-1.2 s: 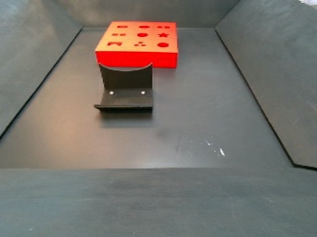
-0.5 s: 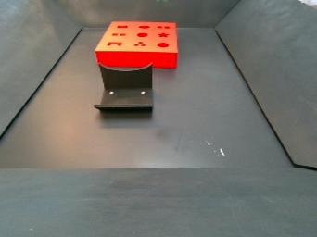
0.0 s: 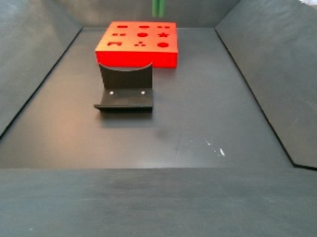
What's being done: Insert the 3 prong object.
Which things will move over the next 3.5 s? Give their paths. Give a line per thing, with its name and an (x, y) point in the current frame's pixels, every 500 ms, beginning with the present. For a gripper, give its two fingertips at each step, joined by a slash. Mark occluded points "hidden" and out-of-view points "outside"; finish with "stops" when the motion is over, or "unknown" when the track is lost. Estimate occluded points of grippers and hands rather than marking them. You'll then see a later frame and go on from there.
green three-prong peg: (158, 7) (151, 11) (144, 13) (141, 14) (139, 17) (137, 18) (136, 20) (137, 23)
robot gripper: outside outside outside outside outside outside (125, 7)/(145, 6) (126, 18)/(145, 17)

